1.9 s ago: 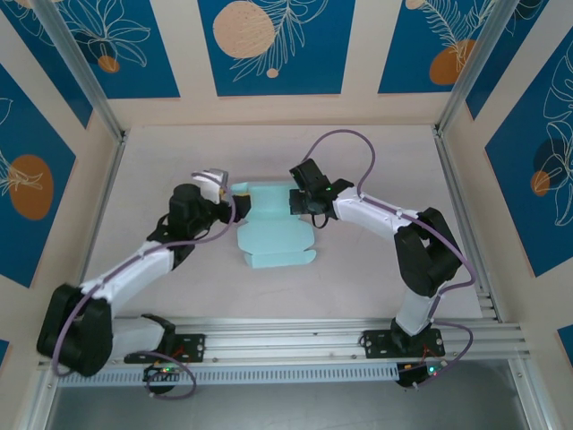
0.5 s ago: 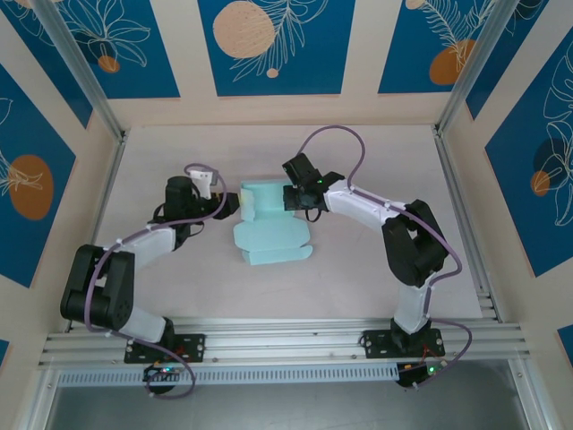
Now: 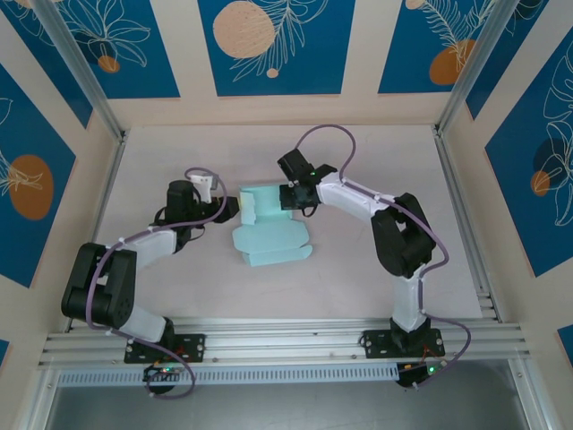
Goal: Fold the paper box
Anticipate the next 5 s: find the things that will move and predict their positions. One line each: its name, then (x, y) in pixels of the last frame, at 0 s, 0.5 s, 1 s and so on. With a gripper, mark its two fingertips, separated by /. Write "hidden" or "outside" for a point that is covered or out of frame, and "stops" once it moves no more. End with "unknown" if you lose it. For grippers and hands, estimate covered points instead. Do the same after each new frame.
light blue paper box: (270, 224) (269, 231) (267, 230) (266, 230) (264, 229) (261, 229) (254, 227) (257, 224) stops
robot's left gripper: (229, 201)/(240, 201) (226, 217)/(237, 214) (226, 219)/(237, 215) (227, 220)/(237, 217) (233, 216)/(243, 214) (234, 216)/(237, 216) (227, 214)/(229, 214) (228, 214)/(229, 214) (230, 214)/(232, 213) (229, 212)/(230, 212) (224, 219)/(234, 218)
robot's right gripper: (289, 202)/(291, 202) (290, 212)/(291, 212) (288, 213)/(290, 212) (288, 212)/(289, 212) (287, 212)/(289, 212) (284, 213)/(285, 213) (278, 212)/(280, 212) (278, 211)/(281, 211) (283, 209)/(285, 209) stops

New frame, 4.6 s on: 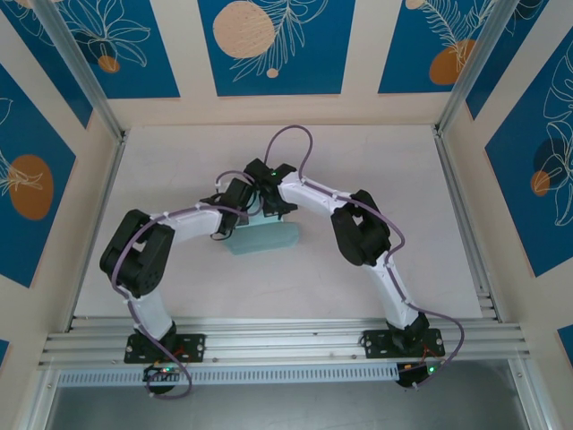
light blue paper box: (260, 222) (261, 224) (262, 226) (265, 227) (272, 228) (274, 234) (272, 231) (276, 230) (299, 221) (310, 214) (307, 213)
robot's left gripper: (227, 214)/(231, 214) (224, 220)/(234, 219) (231, 222)/(232, 221) (231, 223)/(235, 222) (209, 201)/(234, 194) (203, 220)/(224, 210) (213, 223)/(230, 215) (237, 239)/(253, 233) (289, 251)/(303, 246) (260, 193)/(278, 193) (255, 207)/(271, 207)
robot's right gripper: (282, 209)/(284, 208) (283, 212)/(285, 211) (283, 213)/(285, 213) (287, 215)/(288, 215) (290, 216)/(292, 215) (275, 218)/(285, 206) (257, 191)/(273, 175) (296, 184)/(328, 175) (344, 216)/(377, 223) (340, 243)/(364, 253) (315, 245)/(335, 255)

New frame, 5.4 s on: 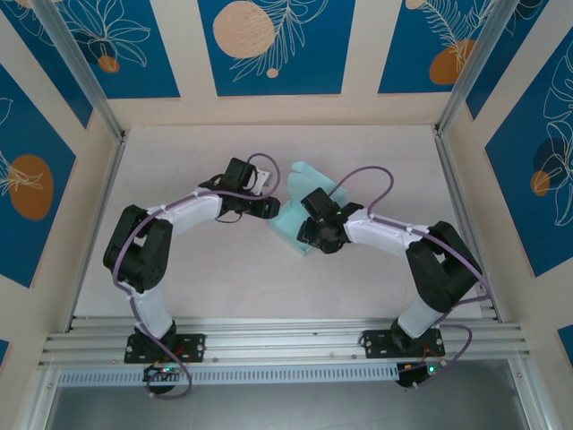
light blue paper box: (305, 209) (302, 203) (301, 201) (299, 200) (294, 199) (285, 196) (280, 197) stops
robot's left gripper: (262, 205)/(277, 209) (260, 207)/(273, 214) (270, 198)/(278, 205) (274, 203)/(278, 207) (276, 203)/(277, 204) (262, 204)/(263, 205) (247, 209)/(263, 212) (234, 193)/(260, 197) (226, 169)/(246, 178) (245, 169)/(257, 178) (250, 176)/(255, 180)
robot's right gripper: (305, 237)/(319, 243) (301, 235)/(313, 237) (301, 238)/(313, 239) (300, 237)/(312, 239) (299, 235)/(309, 237) (299, 231)/(309, 232) (294, 222)/(305, 222) (297, 210)/(314, 209) (315, 187)/(337, 185) (303, 187)/(322, 182) (305, 182)/(314, 180)

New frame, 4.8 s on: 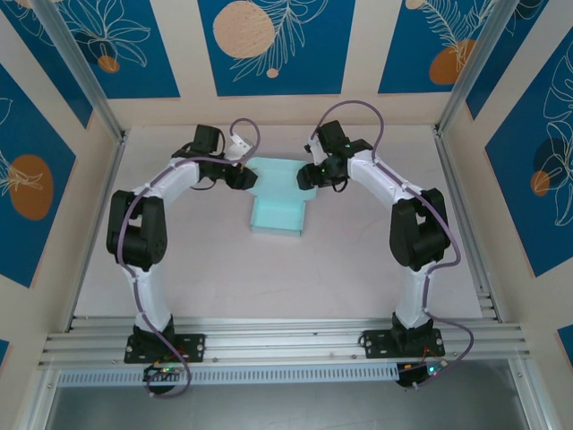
light blue paper box: (278, 197) (278, 193) (279, 185) (279, 184) (277, 190) (275, 197) (273, 204) (272, 207) stops
robot's left gripper: (247, 171)/(256, 179) (255, 176)/(255, 177) (255, 177)/(255, 177) (257, 171)/(257, 171) (255, 180)/(255, 180) (253, 188)/(253, 188) (249, 202)/(251, 202) (235, 215)/(257, 216) (209, 216)/(239, 215) (222, 175)/(253, 182) (236, 194)/(255, 198)
robot's right gripper: (303, 184)/(319, 180) (307, 182)/(312, 181) (305, 177)/(306, 176) (304, 165)/(305, 165) (300, 177)/(301, 177) (297, 188)/(298, 188) (295, 202)/(296, 202) (294, 210)/(295, 210) (293, 214)/(296, 214) (292, 214)/(296, 214) (291, 219)/(303, 217)

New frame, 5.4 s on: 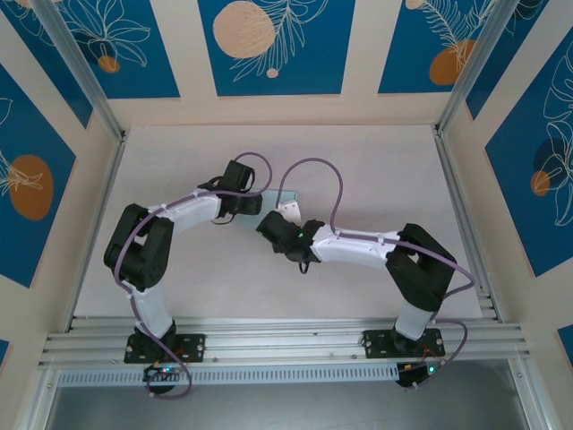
light blue paper box: (270, 210) (270, 210) (269, 210) (266, 209) (265, 205) (269, 205) (275, 209) (282, 214) (284, 216) (283, 219) (282, 223)
robot's left gripper: (239, 201)/(255, 203) (241, 203)/(256, 204) (245, 203)/(253, 204) (243, 199)/(244, 199) (240, 195)/(240, 195) (241, 193)/(241, 193) (224, 201)/(241, 199) (260, 203)/(275, 234) (269, 208)/(276, 235) (270, 217)/(272, 231) (265, 221)/(268, 234)
robot's right gripper: (282, 234)/(307, 227) (283, 214)/(307, 211) (284, 211)/(302, 213) (279, 215)/(297, 217) (274, 210)/(293, 215) (273, 202)/(283, 209) (278, 199)/(285, 205) (295, 205)/(301, 215) (295, 215)/(302, 226) (297, 212)/(309, 231) (329, 205)/(341, 226)

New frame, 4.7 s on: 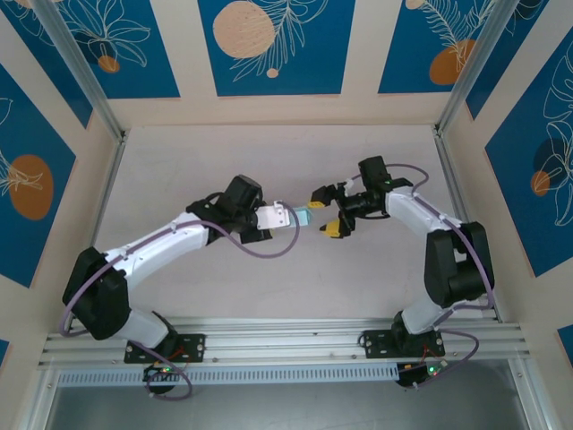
light blue paper box: (283, 219) (282, 225) (280, 231) stops
robot's left gripper: (267, 215)/(269, 230) (266, 225)/(268, 238) (266, 215)/(269, 243) (241, 199)/(256, 216) (233, 215)/(246, 222) (240, 221)/(247, 225) (245, 224)/(246, 225) (252, 223)/(252, 223) stops
robot's right gripper: (307, 207)/(320, 228) (330, 206)/(343, 225) (315, 211)/(335, 214) (316, 213)/(331, 211) (308, 216)/(320, 212) (304, 218)/(315, 214) (302, 222)/(309, 219) (304, 220)/(308, 219) stops

